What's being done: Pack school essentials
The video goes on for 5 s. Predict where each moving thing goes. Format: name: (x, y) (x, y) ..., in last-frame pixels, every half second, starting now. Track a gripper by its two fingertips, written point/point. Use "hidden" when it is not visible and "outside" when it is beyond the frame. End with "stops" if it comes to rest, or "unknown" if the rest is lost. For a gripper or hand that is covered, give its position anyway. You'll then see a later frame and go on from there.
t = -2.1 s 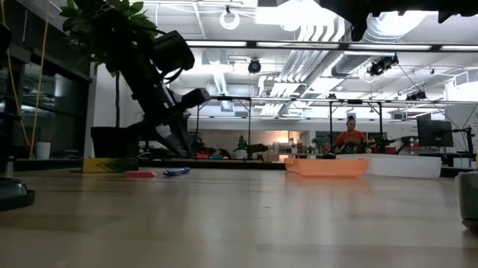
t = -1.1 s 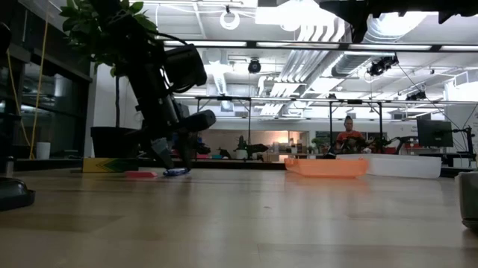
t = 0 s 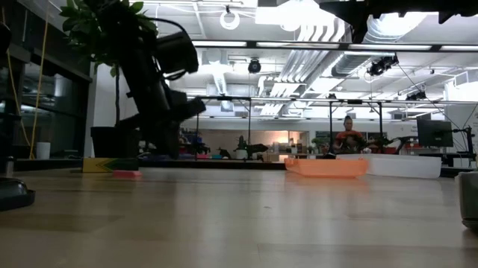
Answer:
blue pen: (160, 157) (186, 71) (207, 2) hidden hidden hidden hidden (298, 10) (336, 35) (353, 84) (374, 137)
robot's left gripper: (175, 147)/(175, 147) (204, 74)/(204, 73) outside outside outside outside outside outside outside outside outside
robot's right gripper: outside/(320, 6) outside/(319, 6) outside outside outside outside outside (294, 2)/(294, 3) (320, 9)/(320, 10) (330, 61)/(330, 62) (362, 139)/(362, 139)

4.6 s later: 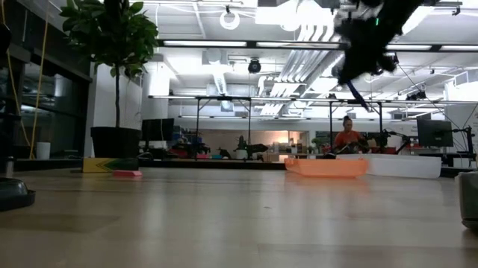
blue pen: (356, 94) (378, 148) hidden hidden hidden hidden hidden hidden hidden hidden hidden
robot's right gripper: (340, 85)/(341, 85) (364, 145)/(365, 145) (377, 167)/(379, 167) (373, 166)/(382, 166) (357, 147)/(366, 148) (374, 164)/(374, 164) (372, 166)/(373, 166) (374, 166)/(374, 166) (382, 164)/(382, 164) (349, 112)/(349, 112) outside

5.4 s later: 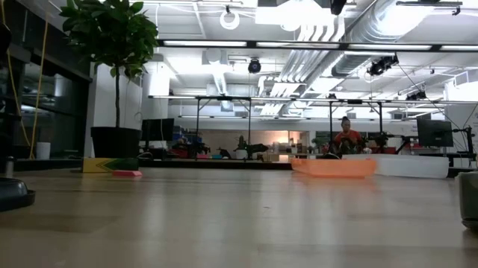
robot's right gripper: outside outside outside outside/(314, 4) outside outside outside outside outside outside (319, 19)/(319, 19)

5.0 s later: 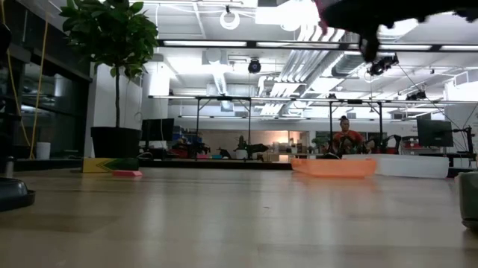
pink scissors: (321, 13) (309, 10) (297, 8) (327, 62) (367, 129) hidden hidden hidden hidden hidden hidden
robot's right gripper: (319, 19)/(319, 19) outside outside (362, 112)/(362, 112) (389, 158)/(389, 158) (402, 171)/(403, 171) (398, 170)/(406, 171) (335, 78)/(343, 86) outside/(323, 7) outside/(323, 2) outside/(323, 2)

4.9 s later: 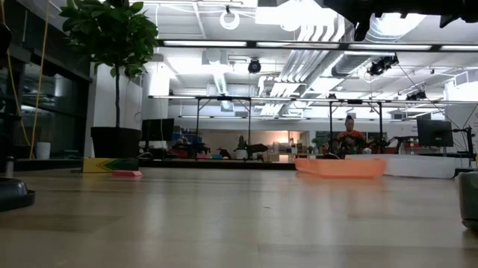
printed crayon box: (474, 200) (474, 200) (474, 200) (474, 200) (474, 200) (472, 196) (471, 191) (470, 187) (472, 187) (444, 139) (415, 91)
robot's right gripper: outside/(323, 2) outside outside outside outside outside outside outside outside outside (415, 60)/(415, 60)

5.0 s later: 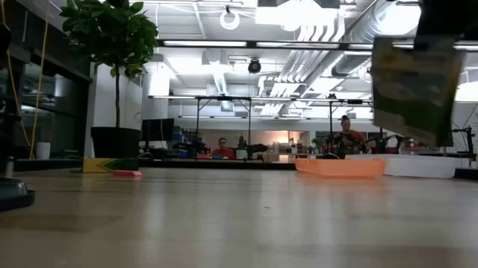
white pencil case with orange lid: (376, 166) (376, 166) (376, 166) (376, 166) (376, 166) (376, 166) (376, 166) (379, 166) (382, 166) (384, 166) (386, 166)
printed crayon box: (415, 91) (361, 52) (307, 13) (344, 64) (378, 114) (372, 131) (371, 144) (376, 151) (379, 154) (379, 157) (379, 159)
robot's right gripper: (415, 60)/(415, 60) outside outside (356, 45)/(356, 45) (381, 100)/(381, 100) (380, 123)/(380, 123) (377, 134)/(377, 134) (380, 141)/(380, 141) (394, 146)/(394, 146) (392, 151)/(392, 151) (390, 145)/(388, 144)

